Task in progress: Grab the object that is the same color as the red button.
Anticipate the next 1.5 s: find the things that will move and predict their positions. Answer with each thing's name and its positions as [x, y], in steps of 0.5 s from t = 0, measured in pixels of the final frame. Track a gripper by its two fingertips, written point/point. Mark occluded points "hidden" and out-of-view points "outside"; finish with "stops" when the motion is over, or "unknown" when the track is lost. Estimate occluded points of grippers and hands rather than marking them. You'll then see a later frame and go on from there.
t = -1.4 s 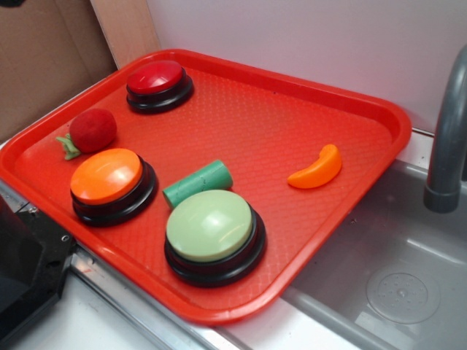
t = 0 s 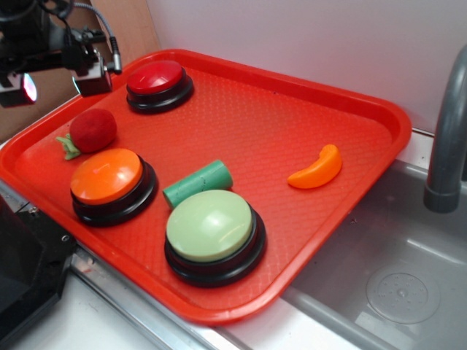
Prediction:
red plush strawberry: [90, 133] [94, 131] [102, 129] [103, 127]
robot's right gripper: [33, 98]/[94, 89] [50, 125]/[104, 114] [73, 133]/[121, 123] [85, 136]/[121, 128]

